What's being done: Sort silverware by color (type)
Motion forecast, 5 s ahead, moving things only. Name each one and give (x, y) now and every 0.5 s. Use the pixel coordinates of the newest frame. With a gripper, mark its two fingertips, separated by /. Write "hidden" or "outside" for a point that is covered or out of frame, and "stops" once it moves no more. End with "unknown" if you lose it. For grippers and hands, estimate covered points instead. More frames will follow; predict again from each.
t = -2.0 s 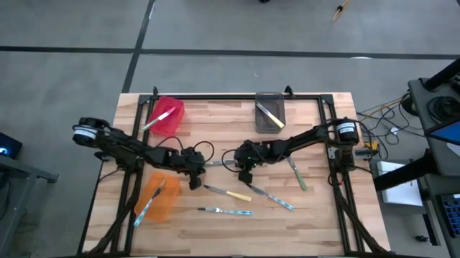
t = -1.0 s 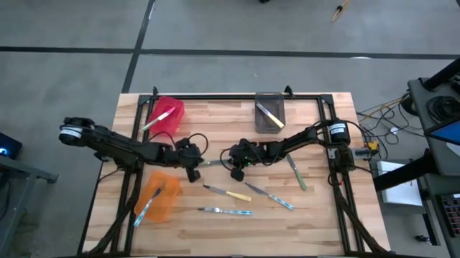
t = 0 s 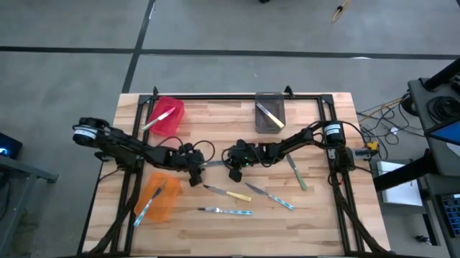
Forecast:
green-handled knife: (213, 163) (213, 163) (212, 163) (212, 163) (213, 164) (214, 165) (215, 166) (216, 168) (217, 169) (220, 171) (222, 174)
robot's left gripper: (201, 163)/(203, 169) (204, 164)/(205, 165) (206, 166)/(206, 166) (206, 166)/(206, 166) (207, 166)/(207, 166) (207, 166)/(207, 166) (208, 167)/(208, 167) (209, 169)/(209, 169) (211, 169)/(211, 169) stops
robot's right gripper: (230, 168)/(231, 167) (227, 164)/(227, 164) (239, 160)/(239, 160) (231, 164)/(231, 164) (222, 163)/(222, 162) (226, 167)/(227, 160) (223, 164)/(223, 156) (220, 161)/(220, 155) (217, 159)/(217, 154) (221, 171)/(221, 168) (224, 170)/(224, 164)

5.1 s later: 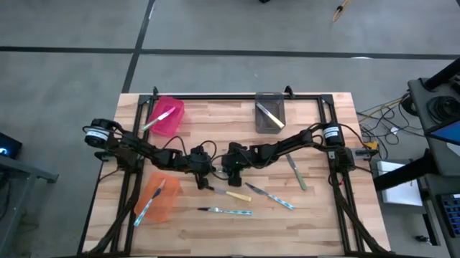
green-handled knife: (222, 174) (223, 173) (224, 172) (226, 172) (230, 169) stops
robot's left gripper: (214, 170)/(214, 170) (215, 170)/(215, 170) (216, 156)/(216, 156) (213, 147)/(213, 147) (211, 162)/(211, 162) (211, 161)/(211, 161) (211, 163)/(211, 163) (212, 163)/(212, 163) (224, 166)/(224, 166) (213, 160)/(213, 160) (218, 170)/(218, 170)
robot's right gripper: (224, 171)/(224, 164) (225, 175)/(225, 169) (228, 176)/(228, 174) (222, 171)/(222, 171) (234, 166)/(234, 166) (255, 177)/(255, 177) (245, 170)/(246, 170) (244, 161)/(244, 161) (230, 153)/(230, 153) (249, 157)/(249, 156) (246, 168)/(246, 168)

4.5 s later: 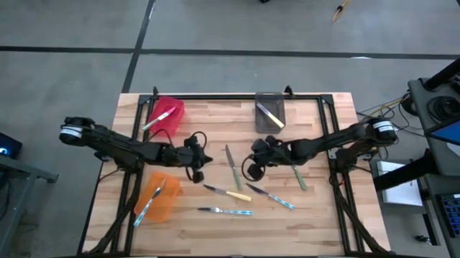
robot's left gripper: (213, 160)/(213, 160) (218, 170)/(218, 170) (227, 169)/(227, 169) (231, 169)/(231, 169) (233, 164)/(233, 164) (231, 161)/(231, 161) (223, 161)/(223, 161) (221, 156)/(221, 156) (222, 156)/(222, 156) (218, 147)/(218, 147) (212, 150)/(212, 150)
robot's right gripper: (249, 157)/(249, 156) (246, 168)/(246, 168) (236, 168)/(237, 168) (233, 167)/(233, 167) (230, 168)/(230, 167) (231, 166)/(231, 165) (237, 169)/(237, 167) (238, 168)/(239, 160) (242, 168)/(242, 166) (239, 167)/(239, 166) (238, 165)/(238, 165)

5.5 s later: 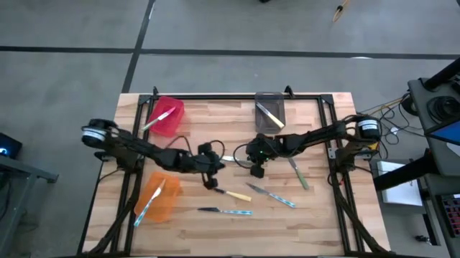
robot's left gripper: (225, 166)/(225, 166) (239, 173)/(239, 173) (233, 171)/(233, 171) (235, 172)/(235, 172) (235, 172)/(235, 172) (236, 170)/(236, 170) (237, 168)/(237, 168) stops
robot's right gripper: (247, 160)/(247, 159) (253, 162)/(253, 161) (242, 165)/(242, 165) (242, 167)/(242, 166) (240, 168)/(240, 168) (240, 169)/(240, 169) (239, 169)/(239, 169) (239, 168)/(239, 168) stops

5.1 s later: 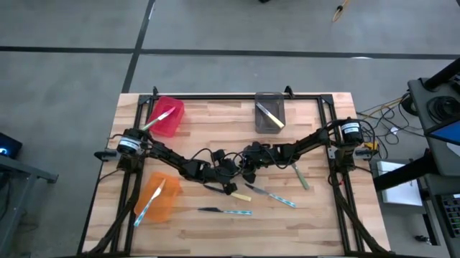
green-handled knife: (234, 165) (234, 165) (234, 159) (234, 158) (234, 163) (233, 167) (231, 171) (230, 173) stops
robot's left gripper: (238, 166)/(238, 166) (238, 166)/(238, 166) (236, 164)/(236, 164) (236, 163)/(236, 163) (241, 160)/(241, 160) (239, 158)/(239, 158) (229, 159)/(229, 159) (228, 164)/(228, 164) (226, 163)/(226, 163) (226, 164)/(226, 164) (225, 159)/(225, 159)
robot's right gripper: (239, 168)/(240, 165) (238, 168)/(240, 165) (238, 170)/(240, 165) (238, 170)/(240, 165) (240, 169)/(241, 164) (242, 166)/(242, 165) (242, 164)/(242, 164) (241, 172)/(242, 169) (237, 179)/(239, 170) (232, 179)/(234, 171) (233, 176)/(233, 175)

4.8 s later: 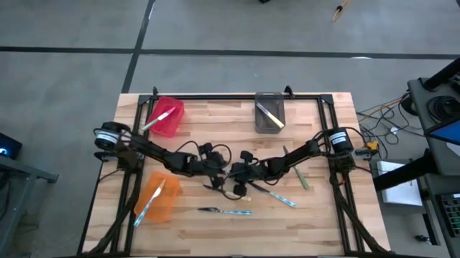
robot's left gripper: (226, 162)/(226, 162) (218, 152)/(218, 152) (209, 151)/(209, 151) (221, 174)/(221, 174) (220, 178)/(220, 178) (217, 178)/(217, 178) (218, 178)/(218, 178) (214, 176)/(214, 176) stops
robot's right gripper: (234, 176)/(234, 174) (230, 174)/(230, 172) (229, 169)/(229, 169) (242, 160)/(242, 160) (248, 165)/(250, 161) (242, 163)/(249, 158) (237, 168)/(243, 163) (237, 167)/(243, 162) (237, 167)/(242, 161) (238, 169)/(244, 165) (242, 177)/(247, 173)

